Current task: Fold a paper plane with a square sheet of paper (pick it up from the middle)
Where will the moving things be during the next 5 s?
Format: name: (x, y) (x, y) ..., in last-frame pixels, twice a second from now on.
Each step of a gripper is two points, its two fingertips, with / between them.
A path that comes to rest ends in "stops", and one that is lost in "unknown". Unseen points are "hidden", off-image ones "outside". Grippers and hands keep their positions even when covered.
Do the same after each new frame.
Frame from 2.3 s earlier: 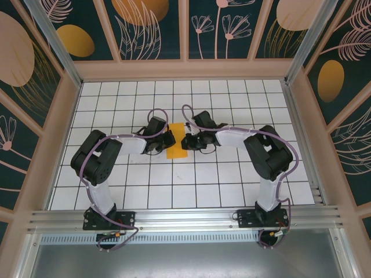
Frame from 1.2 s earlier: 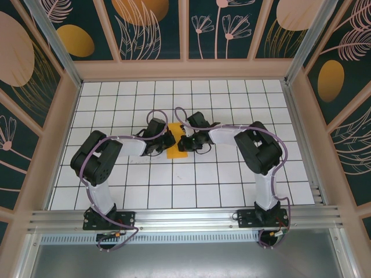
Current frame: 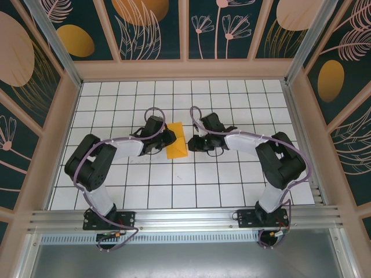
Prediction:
orange sheet of paper: (175, 141) (175, 141) (175, 140) (175, 140) (176, 138) (176, 138) (176, 138) (176, 137) (170, 130) (159, 116) (166, 114)
robot's left gripper: (172, 139)/(174, 137) (166, 142)/(170, 139) (169, 143)/(174, 139) (171, 144)/(176, 141) (172, 145)/(177, 141) (172, 140)/(178, 136) (178, 137)/(181, 134) (178, 139)/(179, 138) (172, 127)/(172, 127) (159, 118)/(159, 118) (169, 128)/(169, 128)
robot's right gripper: (189, 148)/(192, 148) (181, 138)/(187, 138) (185, 138)/(185, 138) (186, 138)/(186, 138) (189, 136)/(189, 136) (189, 136)/(189, 136) (188, 137)/(189, 137) (187, 137)/(192, 138) (201, 123)/(212, 125) (223, 120)/(235, 126) (238, 118)/(248, 128)

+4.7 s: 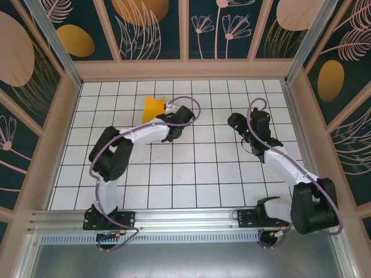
orange sheet of paper: (154, 111) (173, 117) (179, 123) (182, 130) (185, 136) (189, 139) (194, 140) (194, 140) (193, 140) stops
robot's left gripper: (161, 123)/(161, 123) (174, 130)/(176, 131) (186, 123)/(194, 125) (158, 131)/(171, 128) (140, 138)/(155, 129) (150, 136)/(163, 129) (175, 138)/(182, 135) (186, 133)/(191, 131) stops
robot's right gripper: (232, 117)/(243, 126) (238, 120)/(249, 129) (230, 124)/(241, 132) (193, 122)/(205, 126) (178, 133)/(189, 135) (185, 141)/(194, 139) (199, 139)/(211, 142) (202, 145)/(211, 152) (197, 150)/(204, 155) (199, 152)/(200, 153) (199, 152)/(199, 152)

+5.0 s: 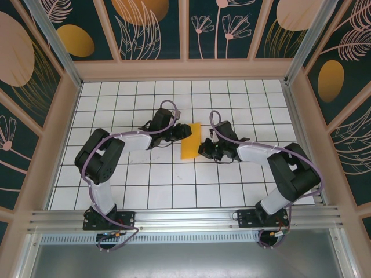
robot's left gripper: (187, 133)/(191, 132) (185, 137)/(188, 135) (184, 138)/(188, 136) (182, 135)/(186, 133) stops
robot's right gripper: (199, 152)/(199, 152) (200, 153)/(201, 154) (196, 148)/(196, 148) (192, 146)/(193, 146) (192, 144)/(192, 144) (190, 143)/(191, 143) (189, 142)/(189, 142) stops

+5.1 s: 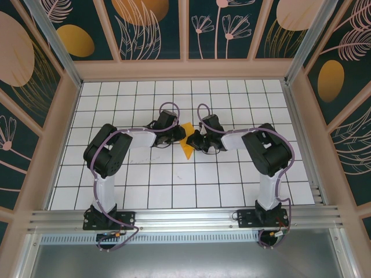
robot's left gripper: (181, 135)/(184, 134) (181, 135)/(184, 134) (178, 132)/(181, 131) (172, 134)/(174, 132) (182, 138)/(183, 138) (183, 143)/(183, 143) stops
robot's right gripper: (187, 143)/(187, 144) (186, 144)/(187, 144) (184, 142)/(187, 144) (185, 142)/(187, 144) (187, 144)/(187, 144) (187, 144)/(187, 144) (188, 146)/(188, 146) (185, 152)/(185, 152) (186, 155)/(186, 155) (186, 156)/(186, 157) (187, 161)/(187, 161)

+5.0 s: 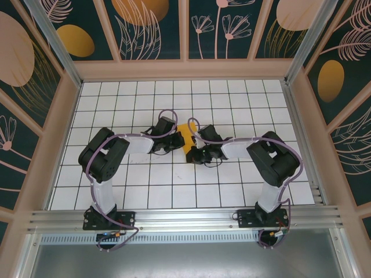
robot's left gripper: (183, 143)/(183, 143) (183, 143)/(183, 143) (183, 143)/(183, 143) (183, 143)/(183, 143) (182, 142)/(182, 142) (182, 142)/(182, 142) (178, 141)/(181, 141) (175, 145)/(178, 144) (179, 155)/(180, 155) stops
robot's right gripper: (187, 161)/(187, 161) (191, 146)/(191, 146) (190, 145)/(191, 145) (193, 142)/(193, 142) (195, 138)/(195, 138) (195, 135)/(195, 135) (194, 141)/(194, 141) (193, 144)/(193, 144) (193, 143)/(193, 143) (186, 138)/(186, 138) (185, 150)/(185, 150)

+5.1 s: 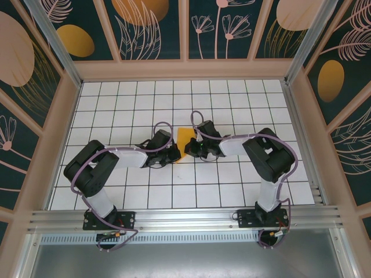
orange sheet of paper: (185, 143) (185, 143) (185, 143) (186, 143) (186, 143) (187, 143) (187, 143) (187, 143) (188, 142) (191, 138) (194, 135)
robot's left gripper: (179, 156)/(179, 156) (182, 156)/(183, 155) (179, 158)/(179, 158) (179, 158)/(179, 158) (178, 157)/(178, 157) (178, 157)/(179, 157) (179, 151)/(182, 150) (178, 147)/(179, 146) (178, 147)/(178, 147) (177, 147)/(178, 147) (166, 133)/(177, 130)
robot's right gripper: (185, 152)/(185, 152) (185, 152)/(185, 152) (185, 152)/(185, 152) (183, 154)/(183, 154) (188, 151)/(188, 151) (197, 144)/(197, 144) (199, 134)/(206, 137) (196, 142)/(204, 147) (190, 142)/(196, 147) (190, 143)/(190, 143) (194, 134)/(194, 134)

